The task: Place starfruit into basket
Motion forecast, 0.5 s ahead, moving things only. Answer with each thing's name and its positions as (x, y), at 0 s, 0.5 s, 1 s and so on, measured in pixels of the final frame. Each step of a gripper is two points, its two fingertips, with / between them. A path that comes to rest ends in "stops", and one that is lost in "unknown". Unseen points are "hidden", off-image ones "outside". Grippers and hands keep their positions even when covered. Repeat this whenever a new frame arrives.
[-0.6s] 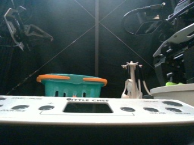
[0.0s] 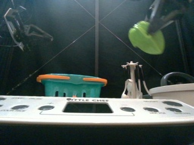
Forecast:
green toy starfruit: (147, 38) (101, 44)
right gripper: (149, 33)/(145, 33) (99, 40)/(103, 44)

